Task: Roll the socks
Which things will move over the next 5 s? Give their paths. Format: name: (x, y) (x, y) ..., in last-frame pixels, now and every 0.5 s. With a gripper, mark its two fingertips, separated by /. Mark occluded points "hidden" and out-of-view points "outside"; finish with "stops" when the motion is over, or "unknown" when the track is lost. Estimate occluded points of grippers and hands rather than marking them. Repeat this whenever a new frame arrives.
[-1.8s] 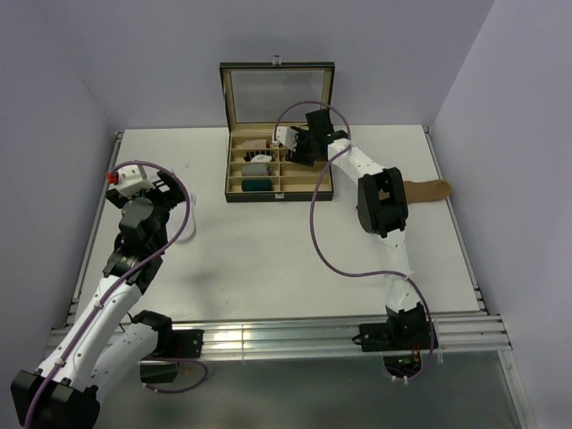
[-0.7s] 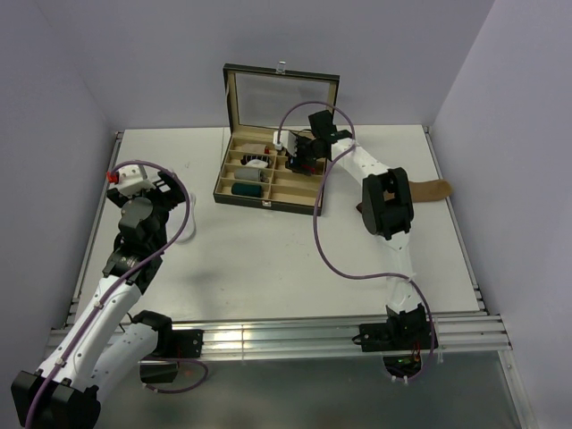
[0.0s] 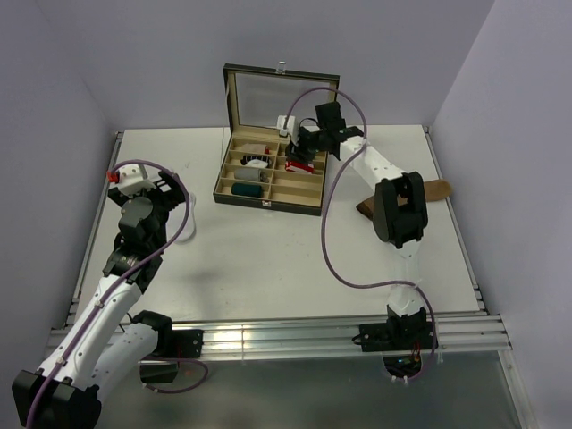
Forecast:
robot's right gripper: (286, 160)/(288, 148) (294, 143)/(294, 143) (294, 161)/(294, 161) (289, 165)/(289, 165) (289, 164)/(289, 164) (289, 161)/(289, 161) (287, 169)/(287, 169) (290, 167)/(290, 167) (305, 137)/(309, 135) (319, 191)/(327, 192) (319, 197)/(324, 198)

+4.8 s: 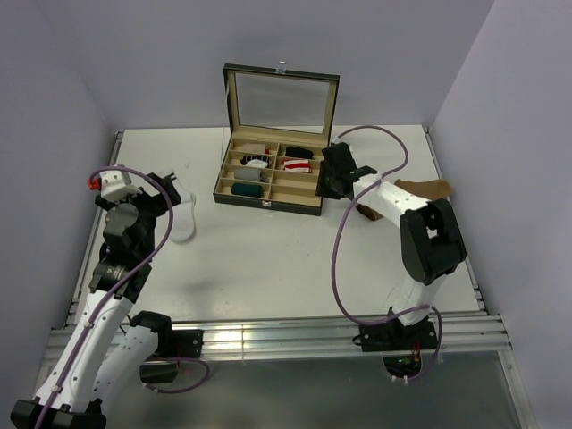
brown sock: (404, 196) (404, 196) (404, 196) (404, 196) (404, 196) (404, 196) (376, 207) (347, 219) (322, 229) stops
robot's right gripper: (318, 192)/(324, 193) (322, 199)/(322, 199) (325, 186)/(325, 186) (325, 176)/(336, 178) (373, 190)/(380, 193) (370, 211)/(377, 213) (335, 227)/(342, 227) (287, 256)/(297, 254) (279, 250)/(290, 242) (281, 265)/(290, 254) (280, 268)/(288, 259)

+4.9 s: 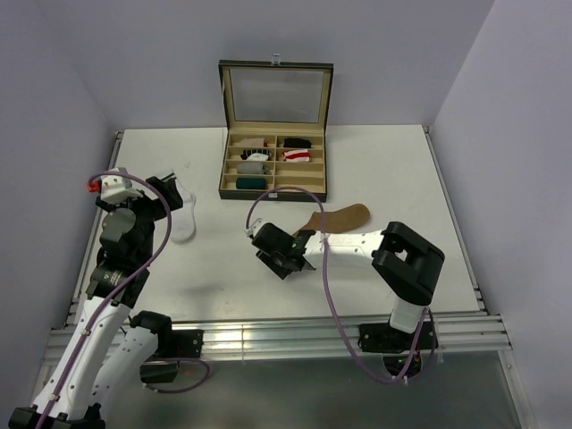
brown sock: (323, 228) (318, 229) (308, 231) (300, 232) (306, 232) (310, 232) stops
robot's left gripper: (139, 190)/(171, 178) (140, 190)/(172, 178) (169, 199)/(196, 188) (205, 225)/(228, 215) (223, 243)/(243, 236) (240, 254)/(256, 251) (249, 253)/(263, 252) (254, 250)/(267, 248) (257, 248)/(269, 246) (261, 245)/(269, 244) (263, 244)/(270, 243)
robot's right gripper: (281, 269)/(289, 260) (283, 260)/(283, 260) (265, 265)/(265, 265) (269, 255)/(269, 255) (275, 255)/(275, 255) (280, 258)/(280, 258) (279, 257)/(279, 257) (279, 257)/(279, 257) (279, 256)/(279, 256) (278, 256)/(278, 256) (278, 247)/(284, 246)

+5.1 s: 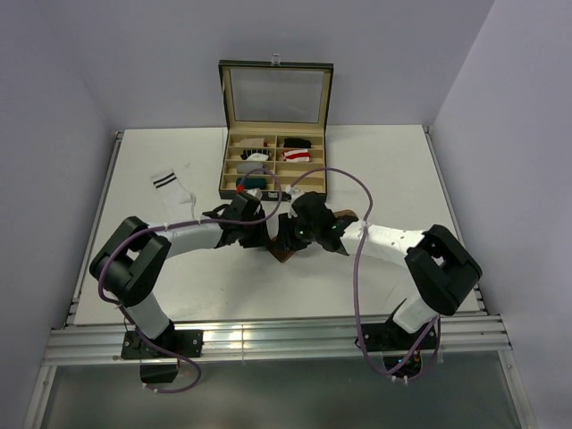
brown sock: (312, 231) (312, 231) (312, 231) (312, 230) (312, 230) (312, 230) (315, 229) (319, 226) (320, 225) stops
robot's left gripper: (263, 244)/(270, 243) (263, 244)/(270, 243) (263, 244)/(270, 243) (263, 244)/(270, 244) (262, 244)/(269, 242) (260, 241)/(269, 240) (249, 235)/(267, 230) (261, 238)/(276, 233) (273, 241)/(280, 239) (276, 237)/(281, 236) (277, 235)/(283, 234)
robot's right gripper: (275, 246)/(280, 245) (279, 252)/(282, 252) (279, 250)/(286, 247) (271, 259)/(278, 253) (273, 259)/(279, 253) (274, 255)/(274, 255) (283, 251)/(283, 251) (287, 251)/(287, 251) (288, 251)/(288, 251) (283, 256)/(290, 251) (288, 254)/(295, 248)

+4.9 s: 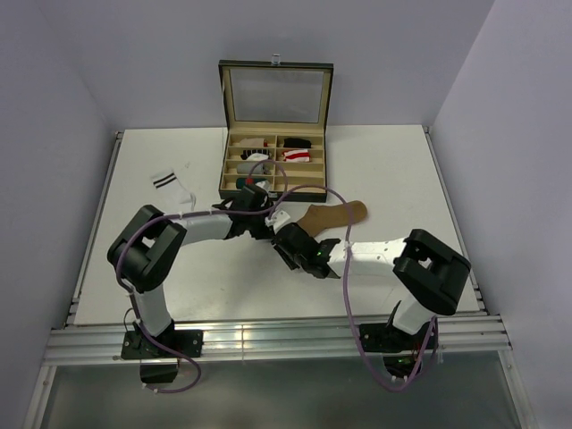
brown sock: (323, 223) (323, 223) (317, 224) (312, 227) (314, 229) stops
robot's left gripper: (276, 236)/(282, 235) (277, 234)/(283, 233) (269, 230)/(278, 228) (250, 236)/(268, 229) (261, 243)/(275, 237) (268, 247)/(277, 244) (276, 245)/(276, 245) (276, 242)/(277, 242) (276, 243)/(277, 243) (275, 242)/(277, 242) (261, 224)/(275, 218)
robot's right gripper: (288, 254)/(295, 248) (285, 252)/(292, 246) (284, 249)/(284, 249) (279, 253)/(279, 253) (284, 258)/(284, 258) (286, 257)/(286, 257) (288, 253)/(289, 253) (278, 248)/(285, 243) (280, 261)/(287, 254) (282, 256)/(282, 256) (285, 250)/(285, 250)

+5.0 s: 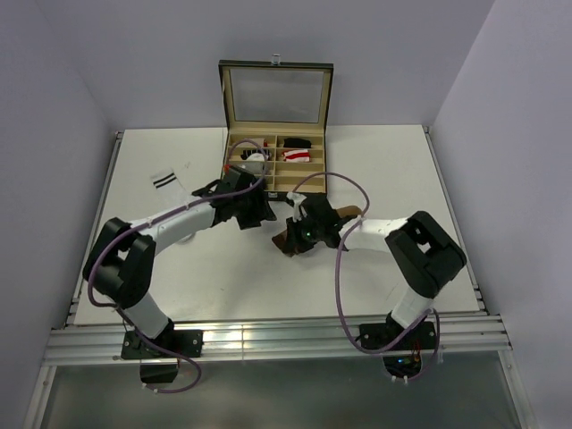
robot's left gripper: (261, 224)/(275, 218) (273, 236)/(286, 229) (279, 247)/(289, 242) (290, 248)/(290, 248) (290, 240)/(290, 240) stops
robot's right gripper: (285, 250)/(285, 250) (293, 257)/(293, 257) (294, 257)/(294, 257) (298, 253)/(300, 254) (315, 227)/(321, 228) (314, 223)/(320, 224) (332, 209)/(341, 209) (325, 224)/(345, 219) (290, 252)/(307, 241) (287, 256)/(298, 248) (288, 253)/(296, 247)

